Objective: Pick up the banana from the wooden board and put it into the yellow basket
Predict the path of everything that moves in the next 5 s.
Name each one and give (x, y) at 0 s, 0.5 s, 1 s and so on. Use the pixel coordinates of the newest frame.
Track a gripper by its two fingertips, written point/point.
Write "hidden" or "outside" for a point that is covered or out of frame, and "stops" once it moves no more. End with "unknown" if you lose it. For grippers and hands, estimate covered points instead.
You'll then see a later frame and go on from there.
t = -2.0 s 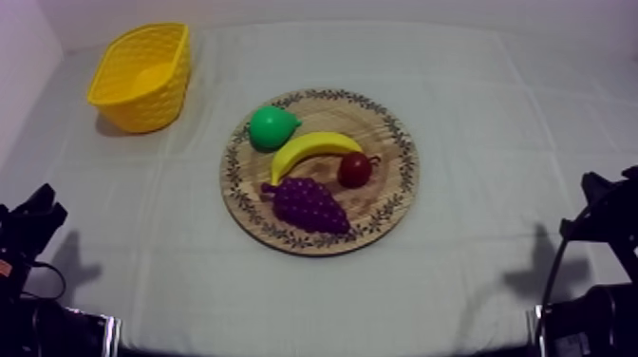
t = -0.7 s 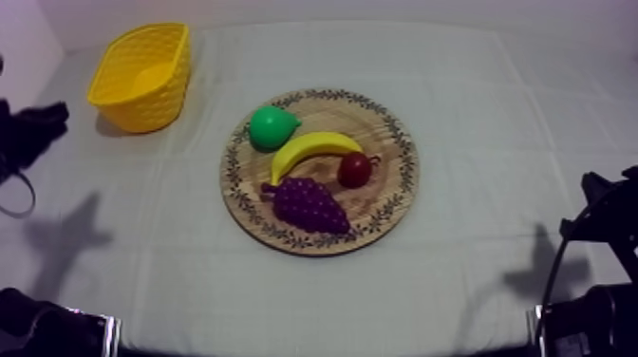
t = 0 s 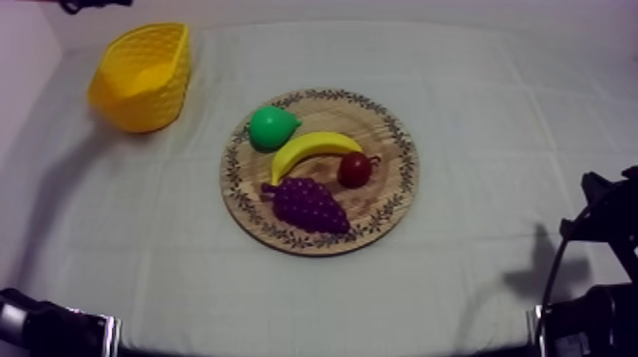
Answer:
robot's left gripper: outside (230, 46)/(230, 46) (268, 91)/(269, 92) (276, 115)/(276, 117) (290, 140)/(291, 143) (301, 128)/(302, 129) (312, 138)/(312, 138) (302, 127)/(317, 164) (295, 116)/(317, 166) (305, 120)/(325, 168) (306, 124)/(327, 167)

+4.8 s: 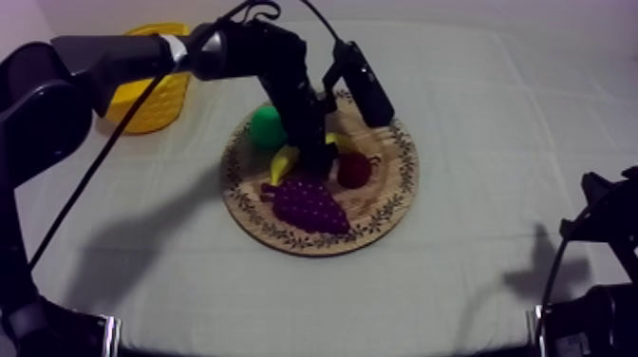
yellow toy banana: (312, 150) (312, 150) (311, 148) (311, 145) (310, 140) (308, 119) (236, 40) (139, 15) (119, 36) (134, 55) (148, 76)
robot's left gripper: (306, 124)/(327, 169) (306, 127)/(326, 165) (309, 131)/(325, 160) (311, 136)/(323, 156) (308, 133)/(319, 151) (309, 113)/(320, 131) (247, 25)/(263, 39) (125, 0)/(142, 5) (113, 35)/(129, 38) (131, 52)/(147, 56) (129, 53)/(148, 58)

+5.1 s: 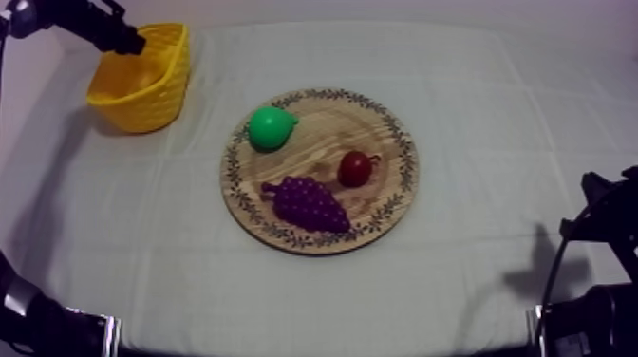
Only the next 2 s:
robot's left gripper: (130, 50)/(144, 54) (99, 8)/(101, 8) (17, 23)/(18, 22) (34, 131)/(35, 132) (58, 181)/(59, 181)

